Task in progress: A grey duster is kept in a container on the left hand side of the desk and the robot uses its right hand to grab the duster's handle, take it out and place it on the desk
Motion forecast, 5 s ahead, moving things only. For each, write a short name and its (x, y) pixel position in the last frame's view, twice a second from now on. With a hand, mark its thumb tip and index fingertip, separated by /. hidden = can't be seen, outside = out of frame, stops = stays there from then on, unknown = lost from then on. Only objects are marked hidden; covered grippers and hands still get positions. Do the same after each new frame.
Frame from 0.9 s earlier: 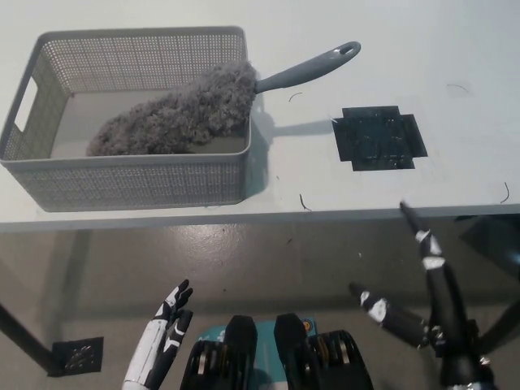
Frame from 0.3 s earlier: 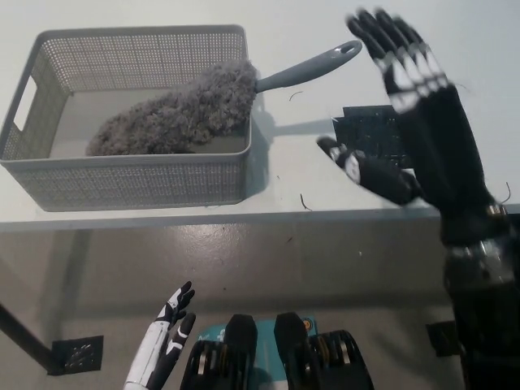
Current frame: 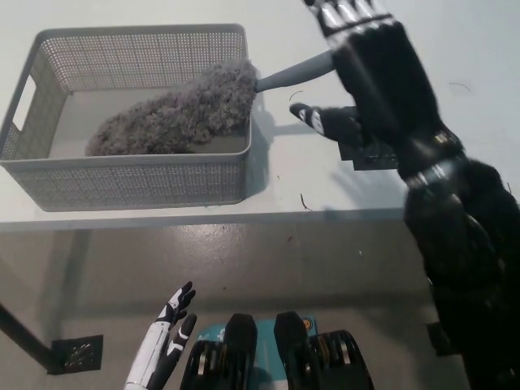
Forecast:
grey fluffy duster: (211, 103) (211, 103) (211, 103) (211, 103) (201, 101) (195, 71) (197, 43) (275, 7) hidden (459, 0) (471, 7)
left robot hand: (193, 315)/(190, 283) (195, 319)/(192, 280) (197, 319)/(194, 279) (199, 320)/(195, 278) (201, 321)/(197, 278) (201, 322)/(197, 279) (201, 322)/(197, 280) (203, 322)/(199, 280) (207, 323)/(201, 280) (199, 326)/(194, 281) (196, 327)/(190, 283)
right robot hand: (291, 108)/(293, 0) (301, 98)/(267, 0) (289, 107)/(257, 10) (286, 102)/(255, 21) (297, 106)/(275, 50) (314, 116)/(300, 84) (311, 107)/(299, 96) (315, 58)/(308, 51) (372, 0)/(375, 0) (475, 45)/(475, 0) (513, 80)/(503, 58)

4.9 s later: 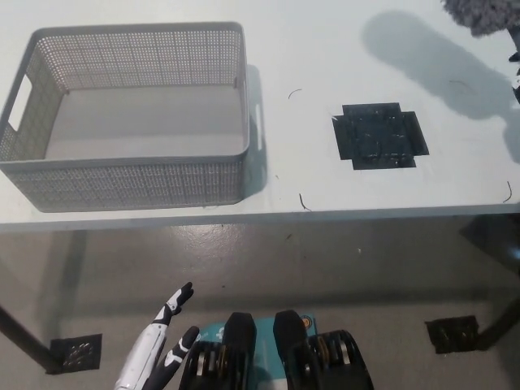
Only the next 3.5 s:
grey fluffy duster: (485, 0) (414, 35) (379, 74) (391, 105) (392, 111) stops
left robot hand: (196, 327)/(190, 283) (194, 326)/(188, 282) (192, 325)/(186, 281) (190, 325)/(184, 281) (191, 326)/(184, 283) (192, 328)/(185, 286) (195, 331)/(188, 291) (197, 334)/(191, 294)
right robot hand: (518, 78)/(509, 59) (492, 90)/(479, 54) (481, 108)/(466, 65) (480, 126)/(473, 73) (458, 132)/(473, 55) (420, 169)/(451, 97) (351, 283)/(388, 207) (310, 375)/(342, 283)

